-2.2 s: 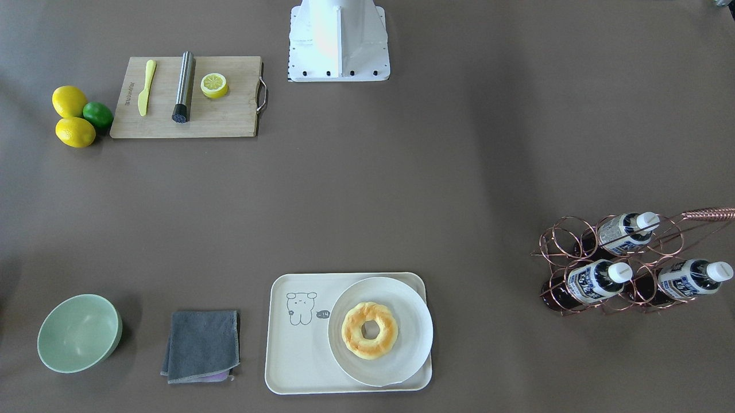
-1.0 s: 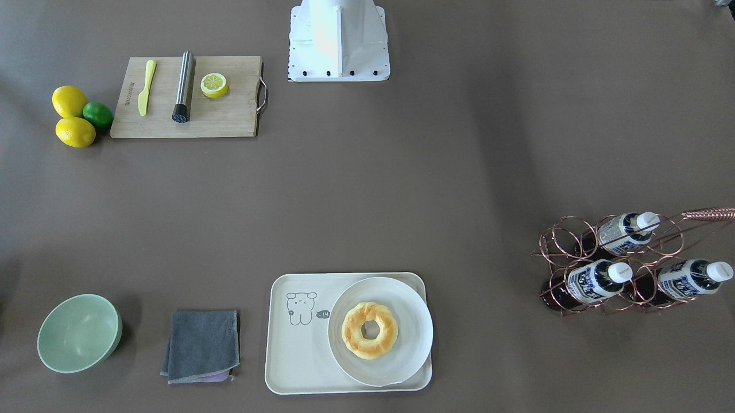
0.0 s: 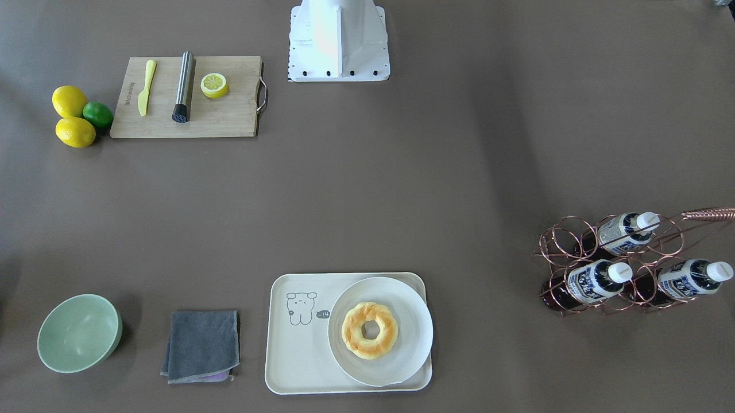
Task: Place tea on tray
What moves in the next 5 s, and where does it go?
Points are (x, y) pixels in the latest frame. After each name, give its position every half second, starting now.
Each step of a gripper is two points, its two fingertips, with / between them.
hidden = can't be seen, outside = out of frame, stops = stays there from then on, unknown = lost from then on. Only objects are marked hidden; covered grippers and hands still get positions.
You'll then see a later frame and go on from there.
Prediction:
robot's left gripper: outside outside outside outside outside outside/(714, 123) (714, 165)/(665, 158) (693, 178)/(645, 171) (685, 199)/(635, 193) (680, 215)/(631, 208) (675, 224)/(631, 219)

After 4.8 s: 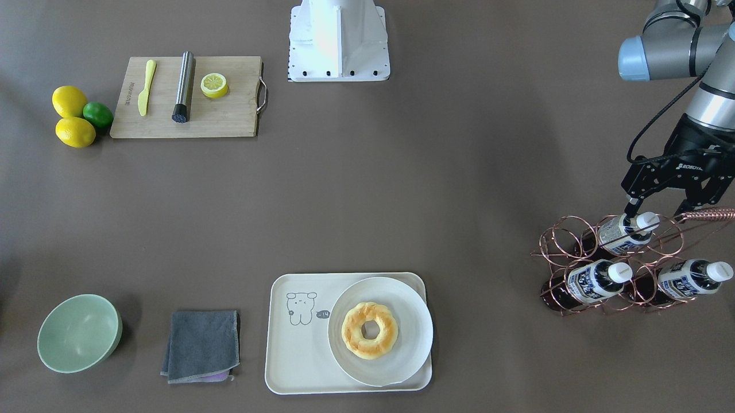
tea bottle with white cap: (617, 234) (617, 234) (617, 235) (618, 235) (623, 228) (635, 215) (631, 193) (627, 172) (547, 165) (460, 159) (386, 153)
robot's left gripper: (677, 221)/(630, 215) (674, 226)/(634, 221) (661, 228)/(643, 226) (658, 226)/(640, 224) (666, 216)/(648, 214) (686, 196)/(666, 194) (710, 178)/(690, 175) (687, 146)/(667, 143) (591, 149)/(571, 146) (488, 140)/(469, 138) (398, 130)/(380, 128)

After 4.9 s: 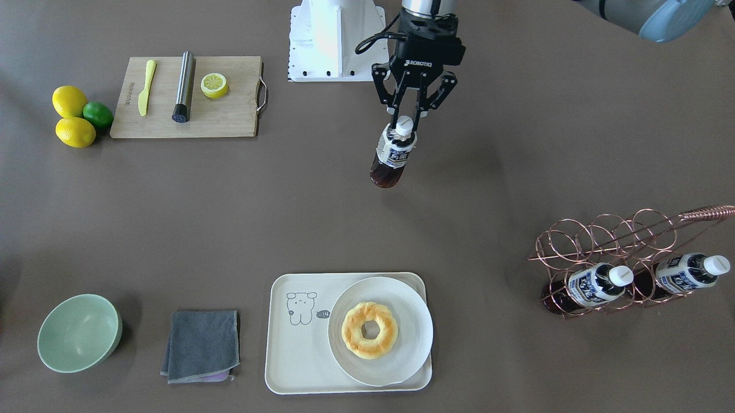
tea bottle with white cap: (393, 154) (363, 153) (359, 152) stops
robot's left gripper: (412, 129)/(395, 127) (373, 130)/(357, 128) (368, 129)/(352, 127) (375, 120)/(335, 114) (397, 122)/(349, 114) (475, 148)/(427, 139) (559, 168)/(513, 154) (628, 165)/(582, 150) (655, 161)/(609, 146) stops
robot's right gripper: outside outside outside outside outside (126, 150)/(83, 164) (247, 125)/(205, 135) (324, 95)/(281, 104) (354, 95)/(313, 104) (365, 100)/(325, 109) (374, 109)/(337, 117)

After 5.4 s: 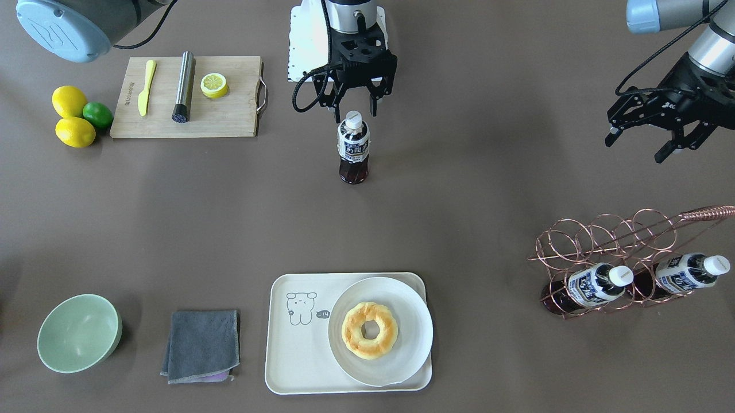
tea bottle with white cap: (354, 149) (354, 149) (346, 164) (338, 181) (329, 197) (304, 280) (294, 320) stops
robot's left gripper: (655, 160)/(609, 144) (657, 159)/(611, 144) (657, 159)/(611, 144) (657, 158)/(611, 142) (680, 133)/(636, 118) (695, 115)/(653, 101) (703, 114)/(661, 100) (705, 114)/(662, 100) (707, 114)/(663, 100) (707, 115)/(663, 100) (699, 109)/(658, 92)
robot's right gripper: (372, 114)/(339, 120) (372, 117)/(341, 124) (368, 120)/(344, 125) (364, 122)/(348, 126) (339, 162)/(321, 166) (308, 270)/(287, 274) (296, 311)/(275, 316) (296, 312)/(276, 317) (292, 312)/(271, 316) (306, 298)/(255, 309) (213, 250)/(150, 263)

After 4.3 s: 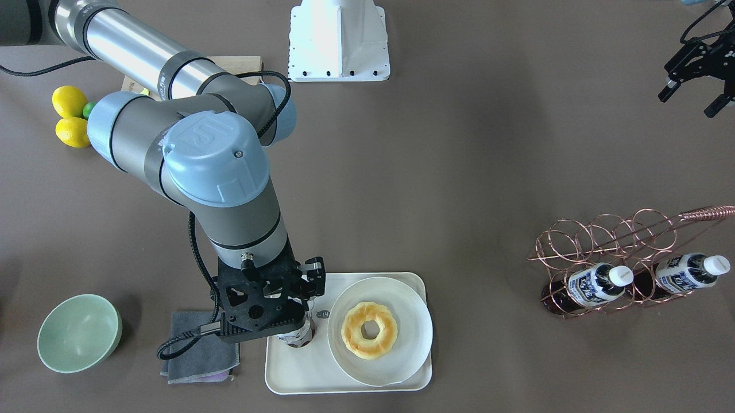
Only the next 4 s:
robot's left gripper: (707, 115)/(663, 100) (705, 112)/(662, 96) (690, 112)/(652, 96) (698, 121)/(662, 109) outside/(701, 104) outside/(720, 96) outside outside outside
robot's right gripper: (303, 305)/(263, 314) (257, 267)/(195, 279) (90, 211)/(25, 227) outside outside outside outside stops

